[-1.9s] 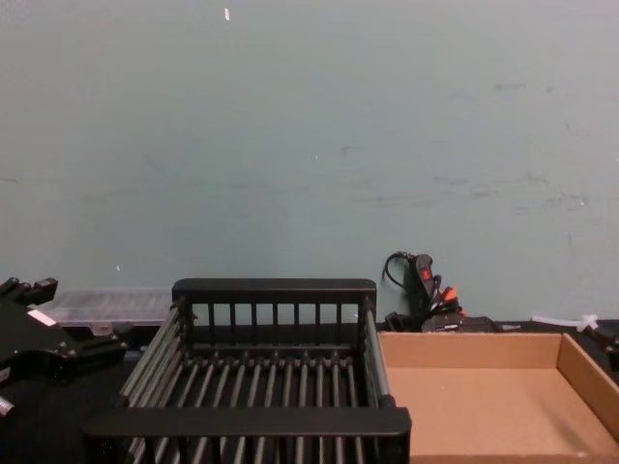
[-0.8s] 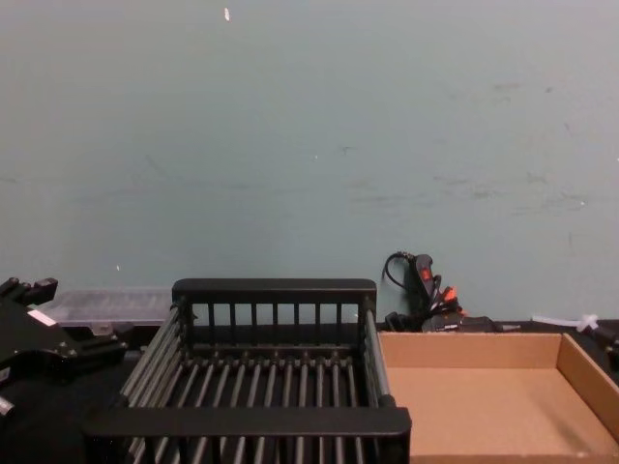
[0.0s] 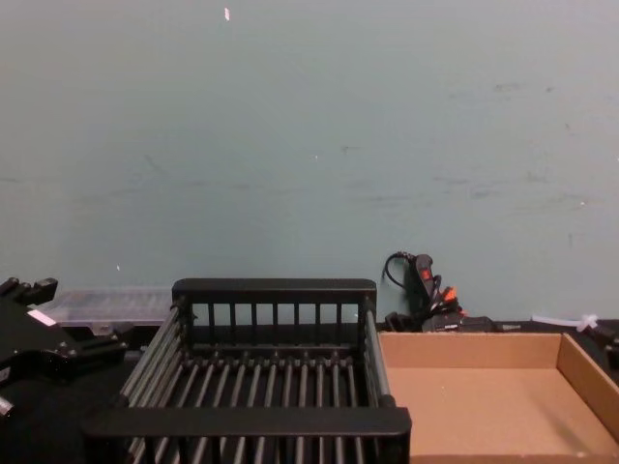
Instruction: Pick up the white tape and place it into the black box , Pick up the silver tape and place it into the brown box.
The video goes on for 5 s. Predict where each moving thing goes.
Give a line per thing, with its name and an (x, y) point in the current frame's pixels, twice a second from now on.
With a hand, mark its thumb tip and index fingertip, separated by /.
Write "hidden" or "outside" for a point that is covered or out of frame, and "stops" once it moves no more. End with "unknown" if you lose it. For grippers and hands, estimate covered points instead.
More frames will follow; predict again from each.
right robot hand: (591, 333)/(617, 334) (589, 330)/(617, 333) (583, 359)/(617, 360) outside outside outside outside outside outside outside outside

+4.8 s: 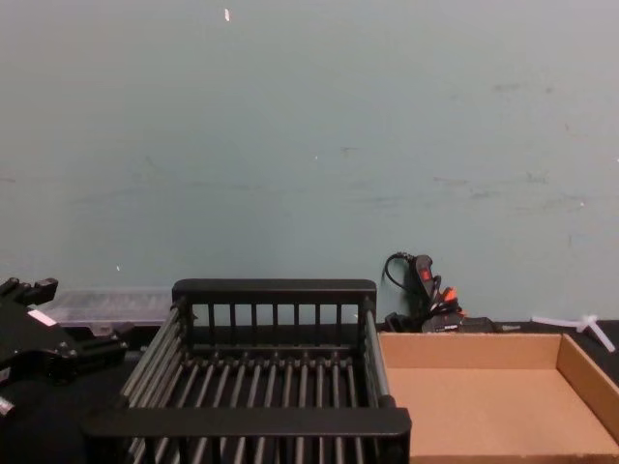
silver tape roll: hidden hidden hidden (539, 327) (505, 298) (490, 324) (495, 355) (500, 386) stops
right robot hand: outside outside outside (550, 302)/(569, 295) (516, 277)/(534, 271) (496, 299)/(517, 292) (489, 315)/(519, 305) (482, 332)/(520, 317) (473, 331)/(528, 315) (465, 330)/(536, 312) (482, 326)/(551, 304)

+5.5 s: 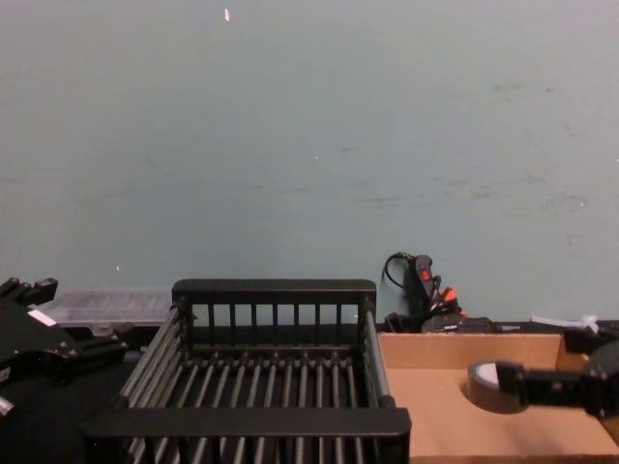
right robot hand: (499, 374)/(568, 339) (543, 421)/(590, 414) outside outside outside outside outside outside outside outside (423, 456)/(438, 444)

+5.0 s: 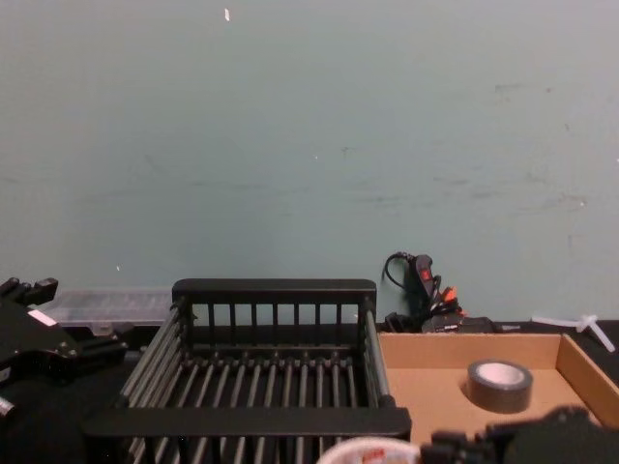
white tape roll: (385, 462) (361, 369) (331, 294) (304, 298) (291, 325) (290, 362) (292, 409) stops
right robot hand: (423, 456)/(438, 444) (394, 339)/(410, 328) (361, 266)/(376, 258) (332, 274)/(346, 267) (317, 301)/(332, 295) (310, 309)/(335, 298) (296, 311)/(344, 293) (287, 315)/(354, 289) (317, 296)/(385, 270) (418, 267)/(489, 245) (515, 266)/(588, 251)

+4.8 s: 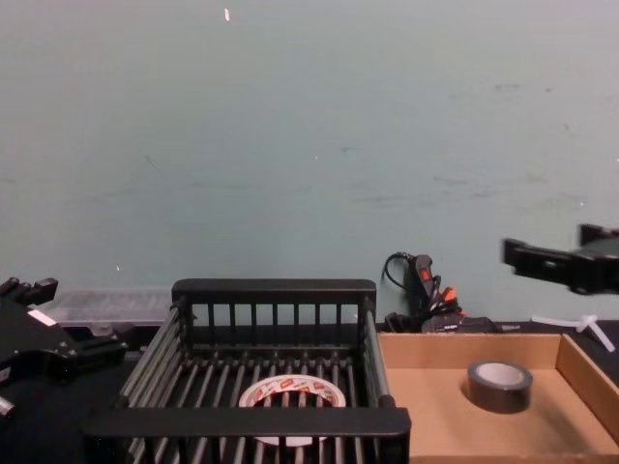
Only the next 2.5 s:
right robot hand: (505, 250)/(582, 234) (531, 289)/(597, 277) (558, 329)/(612, 321) (569, 344)/(617, 338) stops

